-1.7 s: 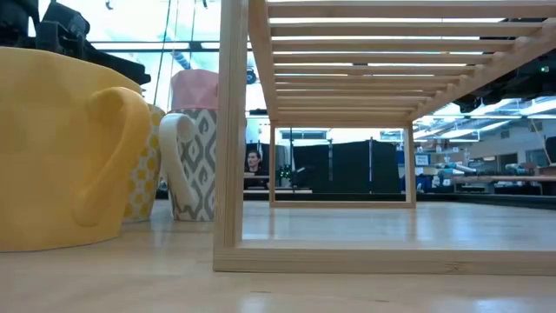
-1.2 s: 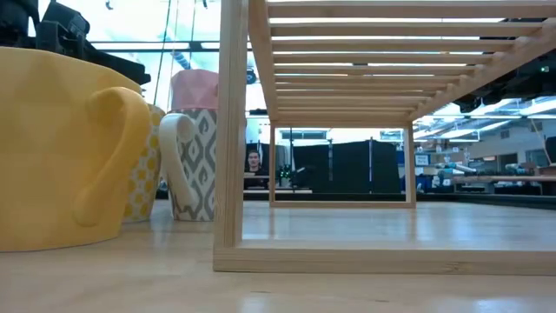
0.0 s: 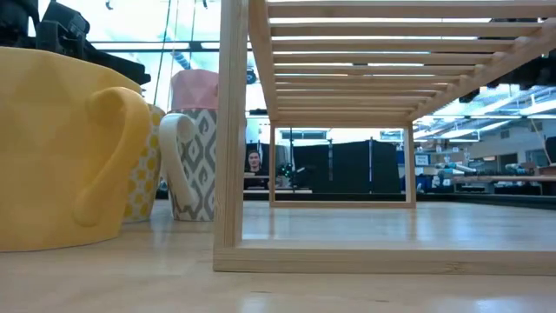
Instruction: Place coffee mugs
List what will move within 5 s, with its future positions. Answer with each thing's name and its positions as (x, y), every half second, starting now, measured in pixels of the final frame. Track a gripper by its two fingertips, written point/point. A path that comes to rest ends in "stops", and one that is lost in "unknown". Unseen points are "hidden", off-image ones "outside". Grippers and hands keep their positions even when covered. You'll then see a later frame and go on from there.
pink mug: (202, 101) (202, 101) (202, 101) (202, 101) (202, 101) (202, 101) (202, 101) (202, 101) (202, 101) (198, 98) (192, 94)
robot's right gripper: (425, 48)/(421, 58) outside outside outside/(276, 12) outside/(227, 2) (215, 25)/(228, 35) (216, 54)/(231, 63) (214, 91)/(230, 96) (214, 96)/(226, 100) (216, 96)/(220, 97) (210, 87)/(214, 88)

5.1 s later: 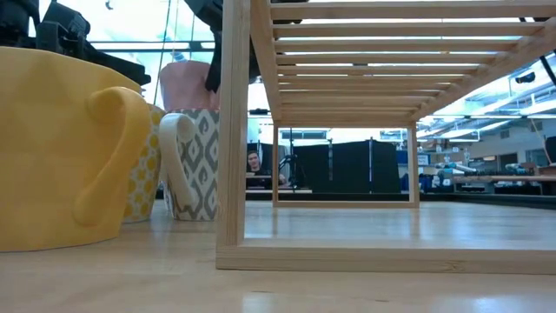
pink mug: (191, 93) (212, 57) (257, 34) (313, 35) (343, 47) (373, 58) (384, 63) stops
robot's right gripper: (210, 84)/(214, 85) (219, 50)/(222, 53) outside/(279, 2) (357, 3)/(359, 5) (395, 34)/(397, 36) (405, 48)/(406, 50) (400, 56)/(402, 57) (403, 58)/(404, 60) (402, 58)/(405, 60) (403, 56)/(408, 64) (405, 56)/(409, 64)

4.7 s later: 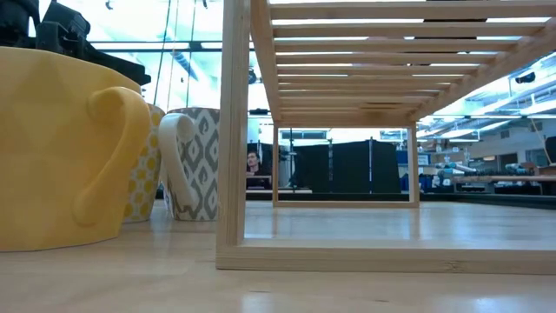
blue and white patterned mug: (189, 177) (189, 177) (189, 177) (189, 177) (189, 177) (189, 177) (189, 177) (188, 176) (185, 176) (183, 169) (179, 151)
robot's left gripper: (151, 79)/(145, 71) (151, 76)/(145, 67) (151, 66)/(144, 51) (163, 61)/(157, 42) (162, 82)/(167, 62) (149, 120)/(162, 102) (151, 150)/(165, 140) (151, 154)/(164, 149) (155, 153)/(160, 151) (156, 152)/(160, 150) (158, 137)/(163, 134)
robot's right gripper: (403, 56)/(409, 65) (414, 51)/(415, 61) (427, 41)/(425, 56) (462, 40)/(461, 61) (462, 40)/(462, 62) (458, 36)/(458, 59) stops

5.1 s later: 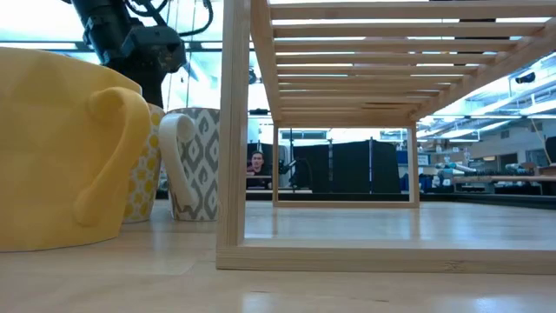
blue and white patterned mug: (178, 148) (207, 62) (240, 17) (280, 34) (297, 48) (304, 54) (309, 67) stops
robot's left gripper: (160, 131)/(164, 127) (183, 47)/(186, 40) outside (261, 12)/(264, 6) (272, 52)/(275, 47) (280, 53)/(283, 48) (284, 55)/(288, 50) (284, 56)/(289, 50) (282, 60)/(291, 47) (269, 65)/(278, 53) (254, 52)/(260, 38)

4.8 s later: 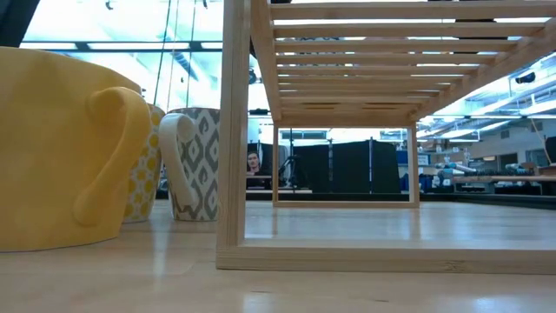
robot's left gripper: (264, 63)/(271, 51) (228, 31)/(232, 16) (190, 11)/outside outside outside (56, 53)/(55, 26) (48, 96)/(57, 78) (41, 135)/(53, 124) (49, 130)/(54, 125) (32, 123)/(34, 120) outside
robot's right gripper: (452, 33)/(453, 56) (451, 32)/(452, 56) (451, 31)/(450, 55) (448, 29)/(448, 53) (435, 3)/(434, 34) outside/(440, 31) outside/(441, 23) outside/(441, 23) outside/(441, 23) outside/(441, 23) outside/(428, 3)

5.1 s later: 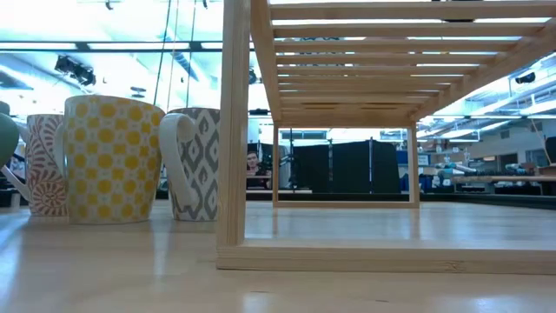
solid yellow faceted mug: hidden hidden hidden hidden (317, 3) (324, 5) (333, 9) (334, 10) (310, 8) hidden hidden

